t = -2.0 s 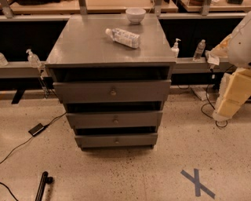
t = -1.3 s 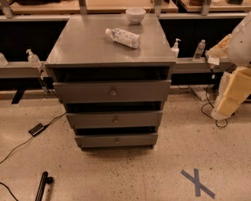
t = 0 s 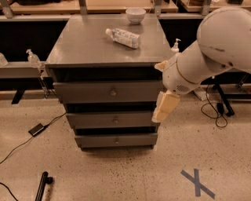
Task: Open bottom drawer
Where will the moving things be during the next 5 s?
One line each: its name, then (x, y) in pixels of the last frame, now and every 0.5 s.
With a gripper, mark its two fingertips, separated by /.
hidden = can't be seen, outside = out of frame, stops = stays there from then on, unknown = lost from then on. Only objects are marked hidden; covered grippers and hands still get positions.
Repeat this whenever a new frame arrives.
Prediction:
robot gripper with tan fingers: (155, 66)/(155, 121) (152, 69)/(153, 119) (152, 74)/(153, 117) (159, 83)/(160, 120) (159, 89)/(159, 124) (153, 96)/(154, 129) (147, 104)/(147, 135) (145, 107)/(144, 137) (147, 107)/(146, 137) (144, 110)/(144, 142) (139, 119)/(142, 152)

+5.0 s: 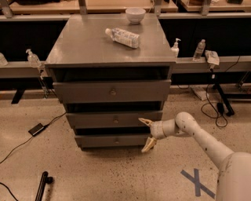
robot gripper with tan fingers: (139, 119)/(142, 152) (137, 120)/(141, 152) (134, 123)/(138, 155) (132, 128)/(136, 159) (134, 130)/(139, 160) (136, 131)/(141, 160) (135, 131)/(141, 159) (137, 132)/(142, 160) (140, 133)/(145, 160) (140, 131)/(144, 158) (137, 130)/(141, 157)

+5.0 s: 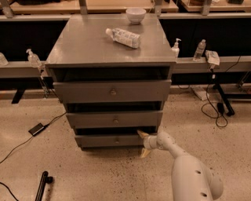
robot gripper with tan fingers: (137, 130)/(141, 157) (139, 129)/(142, 155) (139, 129)/(141, 150) (138, 131)/(139, 145) (138, 133)/(138, 140) stops

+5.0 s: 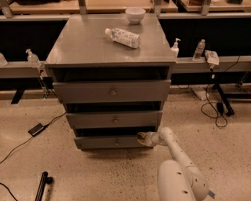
robot gripper with tan fingers: (138, 133)/(137, 139) (138, 133)/(137, 139) (138, 133)/(137, 144) (138, 132)/(138, 150) (138, 128)/(140, 155) (139, 131)/(141, 156) (140, 133)/(139, 152) (139, 135)/(139, 151) stops

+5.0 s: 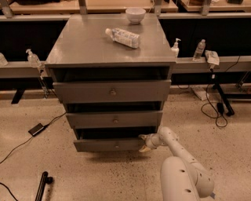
robot gripper with tan fingers: (139, 136)/(139, 151) (139, 136)/(141, 154) (140, 135)/(143, 160) (141, 133)/(144, 162) (140, 133)/(144, 163) (140, 131)/(144, 159) (140, 130)/(144, 157) (140, 135)/(142, 154) (139, 136)/(140, 149) stops

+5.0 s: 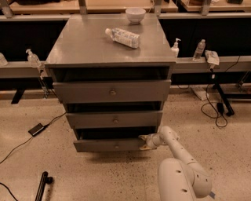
robot gripper with tan fingers: (139, 137)/(140, 149) (139, 137)/(140, 148) (139, 137)/(140, 148) (139, 137)/(140, 147) (139, 137)/(140, 147) (139, 137)/(142, 154) (140, 137)/(146, 160) (142, 133)/(147, 160) (142, 133)/(145, 156) (140, 136)/(142, 148) (139, 139)/(139, 141)

